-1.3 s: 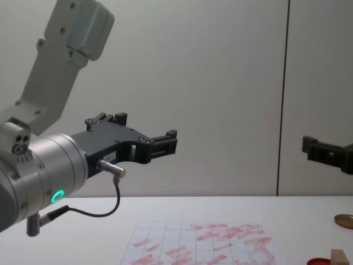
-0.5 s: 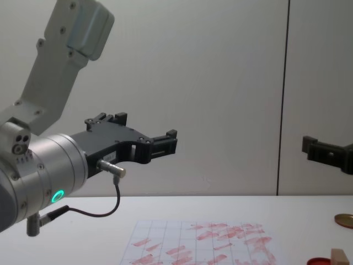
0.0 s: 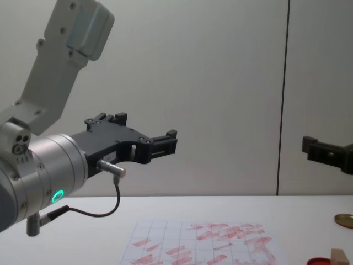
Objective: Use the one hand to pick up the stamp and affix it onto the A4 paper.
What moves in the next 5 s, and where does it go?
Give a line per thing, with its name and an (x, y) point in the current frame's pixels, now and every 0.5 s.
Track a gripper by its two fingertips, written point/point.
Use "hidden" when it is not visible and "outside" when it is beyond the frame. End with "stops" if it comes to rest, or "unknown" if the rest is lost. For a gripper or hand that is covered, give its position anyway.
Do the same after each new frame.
wooden stamp: (340, 263) (340, 263) (340, 263) (340, 263) (340, 263) (340, 263) (340, 263) (340, 263) (337, 258) (328, 244) (319, 248)
robot's right gripper: (304, 144)/outside (306, 154)/outside (310, 186)/outside (313, 213)/outside (319, 231)/outside (315, 246)/outside (312, 257)/outside (323, 259)/(348, 258) (332, 258)/(343, 257) (321, 237)/(332, 237) (311, 243)/(322, 242)

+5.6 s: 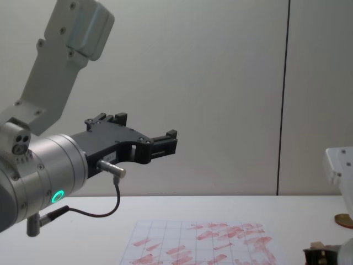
wooden stamp: (319, 257) (320, 260) (321, 263) (318, 254) (300, 215) (264, 193) (243, 219) (232, 235) (230, 247) (227, 253) (227, 256)
robot's right gripper: (313, 252)/(324, 251) (315, 259)/(326, 258) outside/(326, 264) (314, 260)/(325, 259) (292, 202)/(303, 202) (255, 189)/(266, 188) (231, 217)/(241, 216) (224, 231)/(234, 230) (223, 243)/(232, 241) (220, 251)/(230, 250) (220, 255)/(229, 254)

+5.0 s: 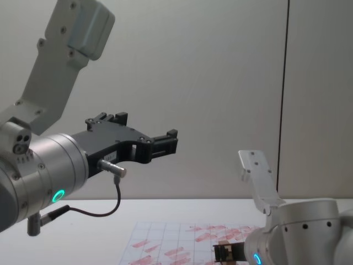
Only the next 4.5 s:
wooden stamp: (227, 256) (228, 247) (237, 190) (272, 174) (306, 194) (319, 224) (318, 244) (319, 255) stops
robot's right gripper: (220, 255)/(229, 254) (221, 244)/(230, 243) (227, 181)/(237, 181) (266, 167)/(277, 166) (300, 189)/(311, 188) (311, 221)/(322, 220) (310, 241)/(321, 240) (309, 252)/(326, 250) (296, 235)/(334, 232) (288, 190)/(335, 186)

